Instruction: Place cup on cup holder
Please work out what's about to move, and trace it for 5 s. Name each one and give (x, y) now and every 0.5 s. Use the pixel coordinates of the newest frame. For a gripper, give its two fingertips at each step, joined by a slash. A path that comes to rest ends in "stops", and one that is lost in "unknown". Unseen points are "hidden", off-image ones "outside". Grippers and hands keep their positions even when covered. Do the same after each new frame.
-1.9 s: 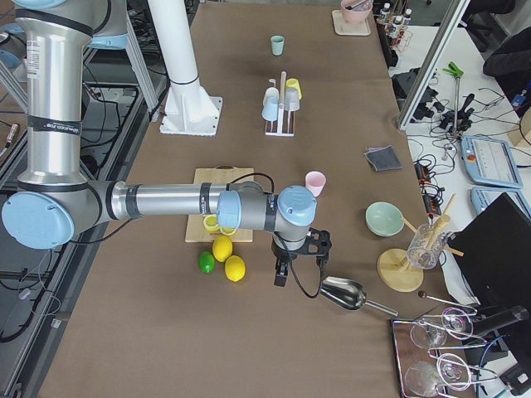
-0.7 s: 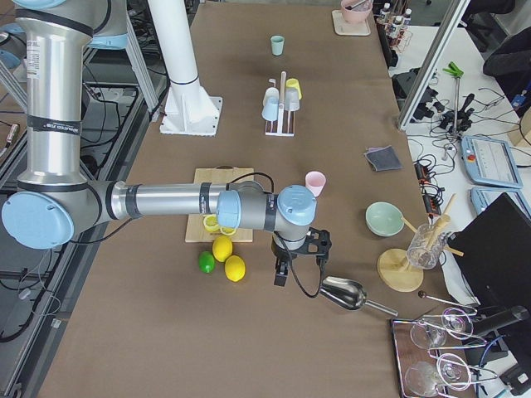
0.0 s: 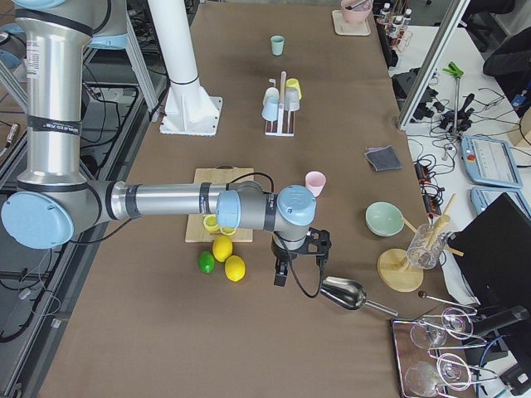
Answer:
robot's left gripper: outside outside outside outside outside (294, 2)/(291, 10) (294, 7)/(290, 16) (294, 10)/(288, 20) (300, 20)/(292, 28) (299, 25)/(291, 32) (297, 30)/(290, 37)
robot's right gripper: (284, 252)/(280, 280) (284, 252)/(279, 280) (287, 249)/(284, 278) (292, 242)/(292, 271) (298, 229)/(304, 254) (314, 209)/(324, 232) (327, 184)/(337, 205) (339, 169)/(349, 189) (349, 162)/(360, 181) (351, 160)/(360, 177) (341, 165)/(351, 182)

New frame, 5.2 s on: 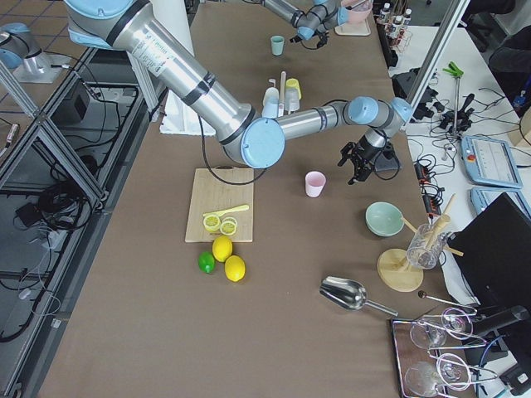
robot's left gripper: (295, 34)/(289, 41) (288, 40)/(281, 47) (288, 40)/(279, 47) (286, 42)/(277, 49) (283, 42)/(275, 49) (281, 42)/(272, 48) (281, 41)/(272, 47) (280, 40)/(271, 46) (279, 39)/(270, 45) (277, 40)/(270, 45) (283, 37)/(275, 42)
robot's right gripper: (339, 166)/(349, 183) (333, 166)/(343, 183) (331, 171)/(340, 187) (328, 177)/(338, 193) (325, 176)/(335, 191) (320, 177)/(329, 193) (316, 179)/(326, 195) (315, 181)/(325, 197) stops

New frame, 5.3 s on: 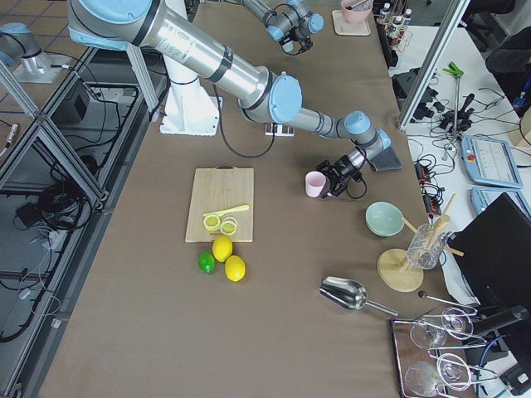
pink cup: (314, 184) (314, 184) (315, 184) (320, 177) (325, 171) (330, 165) (339, 157) (342, 145) (338, 129) (334, 114) (329, 102)
mint green cup: (286, 42) (292, 46) (296, 49) (295, 47) (294, 45) (293, 44) (288, 47) (281, 52) (273, 59) (266, 65) (268, 67)
robot's left gripper: (286, 38)/(279, 43) (289, 41)/(282, 48) (295, 47)/(289, 53) (299, 49)/(293, 53) (300, 48)/(292, 52) (296, 45)/(288, 49) (292, 45)/(284, 50) (285, 54)/(277, 60) (279, 57)/(270, 64) (270, 66)/(261, 72) (270, 68)/(262, 74)
robot's right gripper: (310, 181)/(321, 197) (310, 181)/(320, 197) (310, 181)/(320, 196) (310, 181)/(318, 194) (311, 179)/(318, 190) (326, 164)/(334, 176) (340, 154)/(349, 166) (341, 146)/(351, 157) (343, 128)/(352, 139) (338, 106)/(347, 117) (328, 88)/(338, 100)

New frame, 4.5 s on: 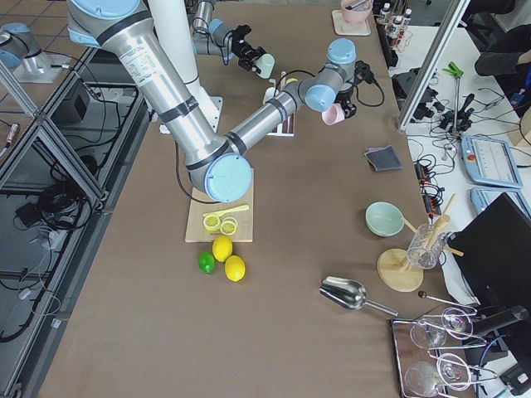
pink cup: (334, 114) (329, 102) (323, 91) (317, 83) (310, 81) (306, 84) (305, 86) (304, 88) (304, 90) (300, 90) (298, 93)
mint green cup: (265, 66) (268, 67) (270, 68) (272, 69) (274, 70) (275, 72) (276, 73) (274, 78) (271, 85) stops
robot's left gripper: (270, 66)/(261, 73) (270, 68)/(262, 74) (275, 67)/(267, 74) (276, 69)/(268, 75) (277, 70)/(269, 76) (279, 74)/(271, 80) (279, 74)/(272, 80) (280, 72)/(270, 80) (280, 71)/(270, 78) (279, 53)/(268, 60) (293, 50)/(282, 58)
robot's right gripper: (338, 106)/(347, 117) (328, 88)/(338, 99) (318, 80)/(329, 90) (311, 79)/(323, 88) (308, 72)/(320, 82) (300, 77)/(313, 86) (300, 79)/(312, 87) (303, 81)/(315, 90) (301, 82)/(313, 91) (297, 83)/(309, 91) (293, 83)/(305, 92)

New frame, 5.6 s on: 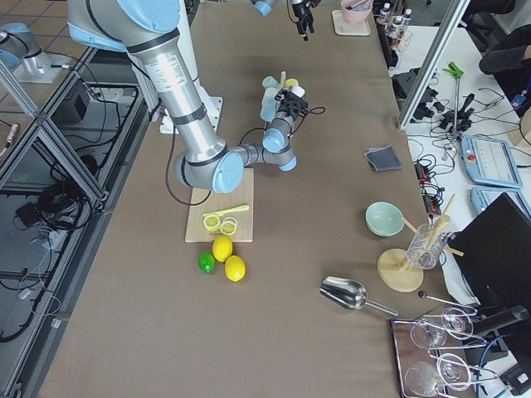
pink cup: (295, 95) (295, 96) (294, 101) (291, 109) stops
robot's left gripper: (311, 34)/(305, 42) (308, 14)/(310, 21) (302, 8)/(305, 14) outside/(303, 6) outside/(300, 4) outside/(299, 3) outside/(299, 2) outside/(297, 2) outside/(296, 1) outside/(291, 0) outside
robot's right gripper: (292, 87)/(304, 95) (292, 88)/(304, 96) (292, 88)/(306, 98) (295, 87)/(312, 99) (320, 82)/(338, 95) (347, 87)/(362, 102) (350, 120)/(359, 137) (332, 153)/(338, 170) (303, 174)/(307, 193) (286, 206)/(288, 228) (273, 235)/(270, 262)

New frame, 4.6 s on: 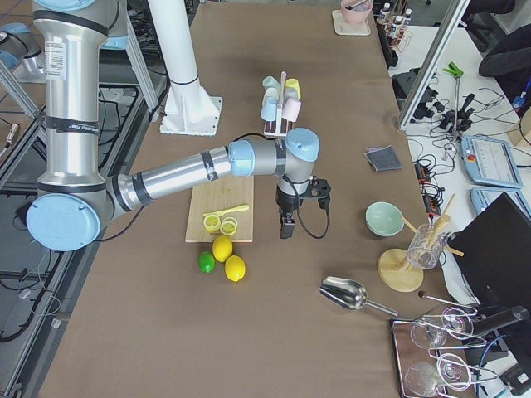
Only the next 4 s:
robot's right gripper: (282, 214)/(283, 238) (271, 240)/(267, 268) (271, 246)/(265, 274) stops

